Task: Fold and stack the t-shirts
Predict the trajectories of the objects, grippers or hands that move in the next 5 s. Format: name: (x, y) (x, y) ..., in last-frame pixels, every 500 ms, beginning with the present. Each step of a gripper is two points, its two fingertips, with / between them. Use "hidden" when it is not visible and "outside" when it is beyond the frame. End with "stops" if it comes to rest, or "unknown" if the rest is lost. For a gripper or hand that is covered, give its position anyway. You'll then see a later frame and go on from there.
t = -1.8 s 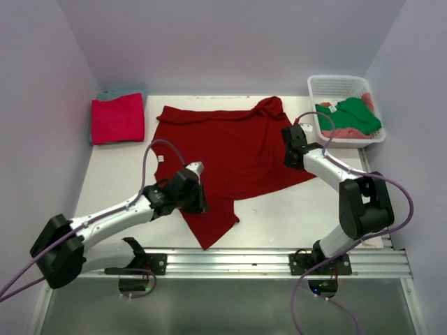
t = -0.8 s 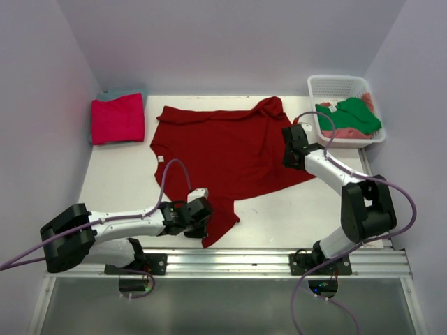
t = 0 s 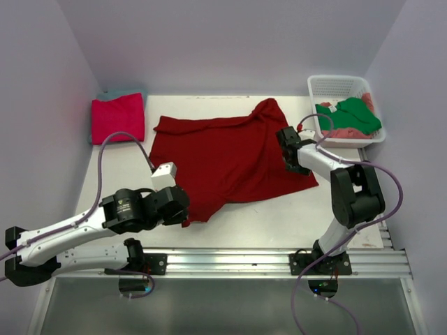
dark red t-shirt: (227, 160) (226, 162) (225, 163) (225, 163) (224, 163) (224, 165) (228, 171) (229, 174) (231, 189) stops
robot's left gripper: (187, 212)/(187, 212) (174, 195)/(174, 195) (179, 195)/(179, 195) (179, 193)/(179, 193) (177, 193)/(177, 193) (176, 194)/(176, 194) (170, 185)/(170, 185) (166, 188)/(166, 188) (167, 193)/(191, 188) (172, 173)/(194, 173) (182, 134)/(206, 135)
robot's right gripper: (297, 170)/(307, 172) (306, 178)/(314, 180) (304, 191)/(304, 191) (302, 190)/(306, 192) (299, 190)/(300, 190) (294, 196)/(294, 196) (307, 201)/(307, 201) (320, 195)/(320, 195) (319, 195)/(327, 197) (293, 171)/(301, 172) (281, 153)/(291, 155)

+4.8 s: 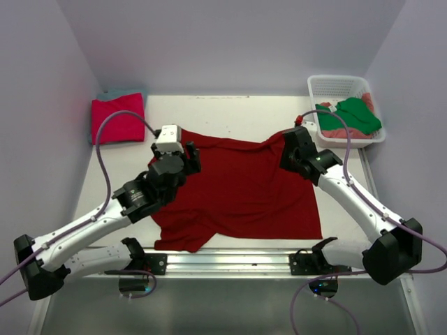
robot's left gripper: (178, 150)/(198, 150) (180, 115)/(204, 115) (148, 115)/(168, 109) (159, 131)/(176, 122) (161, 140)/(176, 131) (175, 136)/(175, 136) (182, 122)/(182, 122) (188, 117)/(188, 117) (187, 108)/(187, 108) (183, 111)/(183, 100) (177, 113)/(188, 110)
robot's right gripper: (284, 161)/(293, 163) (278, 148)/(292, 150) (273, 140)/(294, 142) (273, 146)/(293, 147) (274, 149)/(293, 151) (275, 152)/(293, 154) (275, 155)/(293, 157) (276, 159)/(294, 161) (277, 164)/(295, 166) (272, 161)/(293, 164) (271, 129)/(290, 133)

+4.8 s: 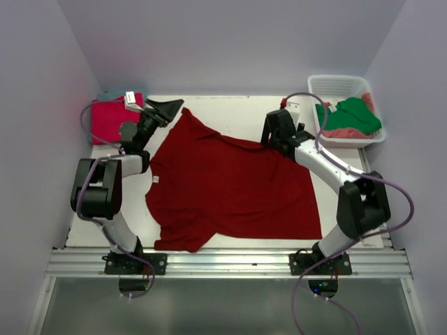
dark red t-shirt: (230, 186) (230, 186) (230, 186) (230, 185) (233, 178) (234, 179) (234, 179) (234, 180) (234, 180) (232, 177) (227, 168)
robot's left gripper: (175, 106)/(182, 101) (180, 144)/(191, 141) (184, 160)/(186, 159) (181, 159)/(181, 159) (178, 169)/(178, 169) (180, 174)/(180, 174) (175, 190)/(175, 190) (178, 161)/(178, 161) (196, 146)/(196, 146) (195, 137)/(195, 137) (187, 125)/(187, 125)
robot's right gripper: (269, 140)/(289, 143) (283, 130)/(283, 130) (283, 141)/(283, 141) (284, 141)/(284, 141) (289, 132)/(289, 132) (294, 135)/(294, 135) (298, 147)/(298, 147) (284, 128)/(284, 128) (284, 137)/(284, 137) (284, 137)/(284, 137) (279, 122)/(279, 122)

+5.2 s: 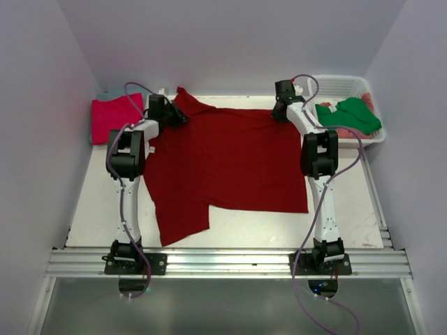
robot's left gripper: (189, 119)/(189, 119) (186, 111)/(189, 110) (171, 77)/(185, 74) (171, 96)/(185, 88) (168, 113)/(181, 104) (182, 142)/(202, 138) (165, 195)/(184, 194) (160, 228)/(178, 228) (157, 232)/(175, 234) (159, 234)/(176, 236) (160, 236)/(175, 238)
robot's right gripper: (278, 120)/(278, 120) (276, 118)/(278, 119) (273, 93)/(281, 95) (252, 130)/(263, 129) (258, 149)/(269, 148) (266, 157)/(279, 157) (266, 168)/(282, 170) stops

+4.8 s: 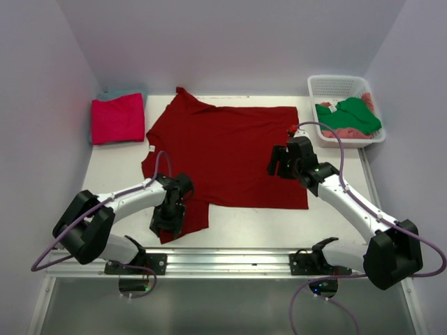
dark red t-shirt: (223, 161) (223, 161) (223, 161) (224, 157) (224, 156) (224, 156) (224, 156) (224, 156) (224, 153) (225, 150) (227, 144)
robot's left gripper: (160, 236)/(174, 238) (163, 237)/(175, 239) (171, 237)/(171, 237) (180, 209)/(180, 209) (180, 205)/(180, 205) (180, 206)/(180, 206) (180, 206)/(180, 206) (177, 203)/(177, 203) (165, 194)/(165, 194) (174, 175)/(174, 175) (165, 153)/(165, 153)
robot's right gripper: (268, 168)/(285, 170) (270, 166)/(286, 168) (270, 167)/(287, 168) (290, 174)/(311, 181) (295, 197)/(312, 209) (302, 199)/(315, 212) (305, 202)/(310, 207) (302, 199)/(302, 199) (305, 190)/(305, 190) (309, 183)/(309, 183) (305, 168)/(305, 168)

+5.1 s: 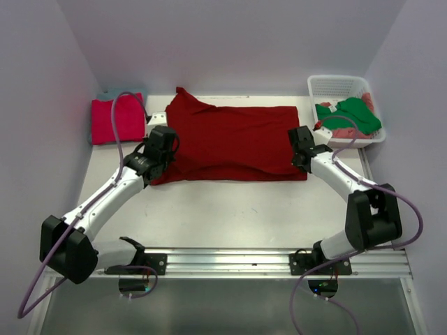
dark red t-shirt: (227, 142) (227, 141) (227, 140) (227, 139) (227, 139) (227, 139) (227, 139) (227, 139) (227, 140) (227, 154) (226, 172)
robot's left gripper: (164, 151)/(164, 151) (172, 146)/(172, 146) (168, 140)/(168, 140) (167, 141)/(167, 141) (168, 135)/(168, 135) (156, 133)/(179, 127) (177, 148)/(177, 148) (180, 160)/(180, 160) (179, 165)/(179, 165) (187, 184)/(187, 184) (172, 213)/(172, 213)
robot's right gripper: (304, 164)/(304, 164) (304, 158)/(304, 158) (304, 155)/(304, 155) (303, 152)/(303, 152) (296, 147)/(303, 151) (294, 134)/(304, 139) (290, 144)/(290, 144) (284, 158)/(284, 158) (285, 171)/(285, 171) (283, 182)/(283, 182) (294, 199)/(294, 199)

